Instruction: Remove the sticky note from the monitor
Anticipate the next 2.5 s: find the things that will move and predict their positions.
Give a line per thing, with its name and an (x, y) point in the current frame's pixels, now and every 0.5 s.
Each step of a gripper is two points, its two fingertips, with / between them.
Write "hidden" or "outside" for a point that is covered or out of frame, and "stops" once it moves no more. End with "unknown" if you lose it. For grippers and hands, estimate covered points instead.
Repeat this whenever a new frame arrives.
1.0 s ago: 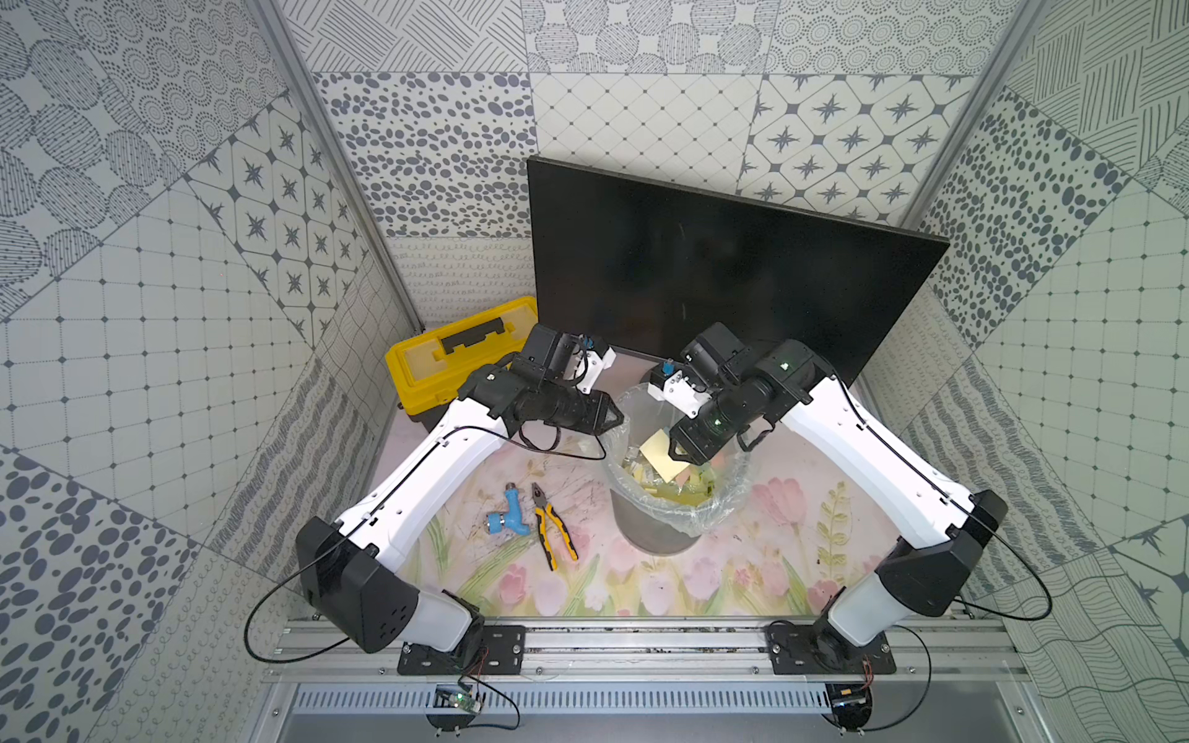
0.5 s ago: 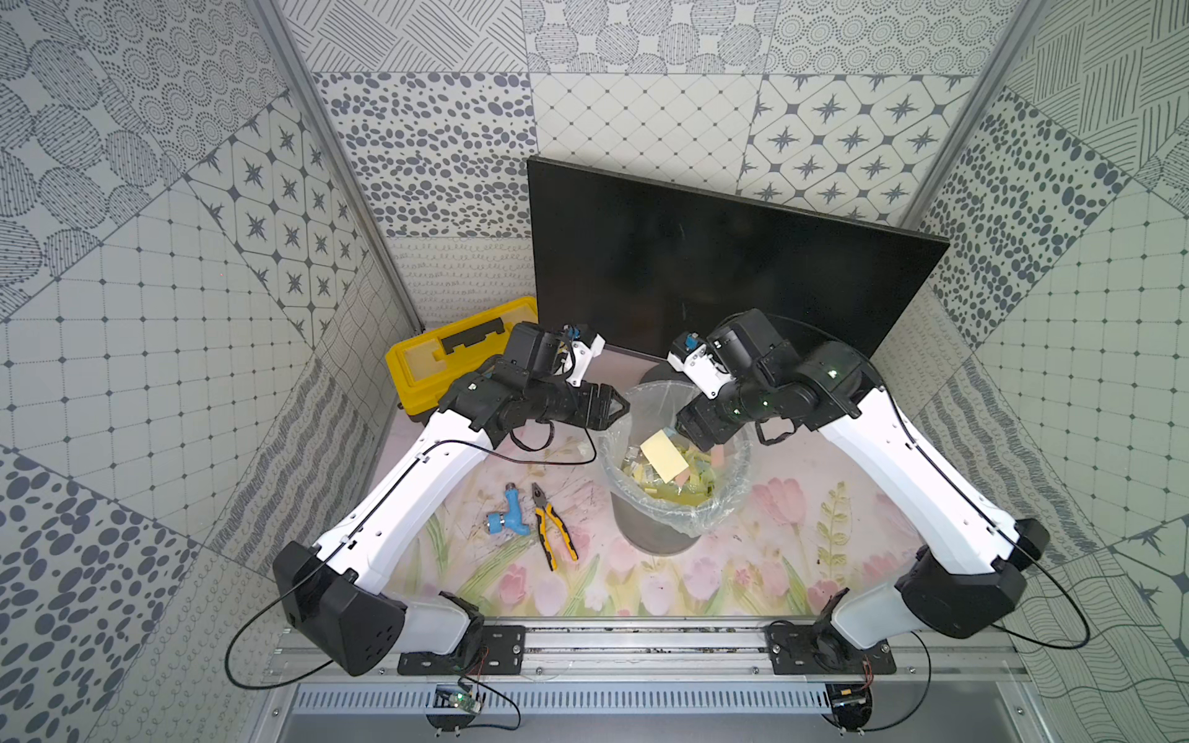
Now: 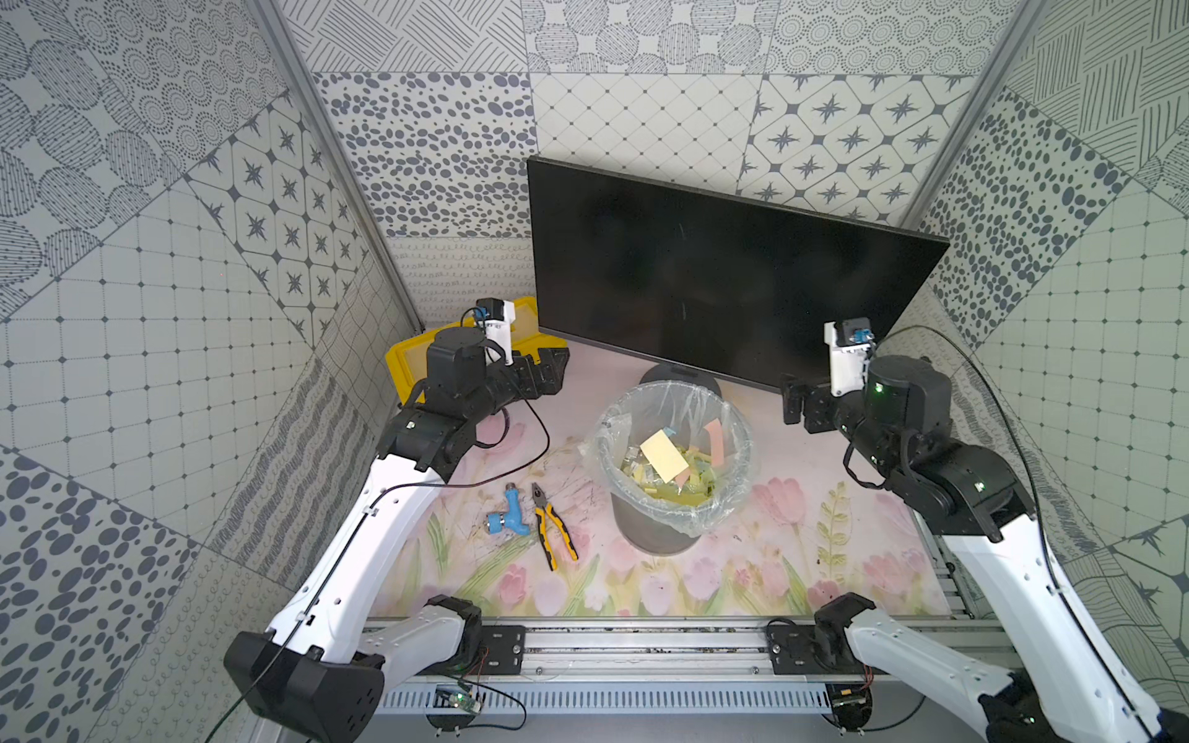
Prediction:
robot's left gripper: (521, 354)/(567, 352) (467, 394)/(512, 377) (459, 441)/(503, 419) (459, 437)/(503, 418) (473, 449)/(518, 442) (481, 448)/(524, 443)
robot's right gripper: (781, 377)/(843, 368) (825, 415)/(881, 433) (799, 432)/(846, 449) (771, 427)/(815, 434) (762, 417)/(805, 420) (761, 419)/(804, 421)

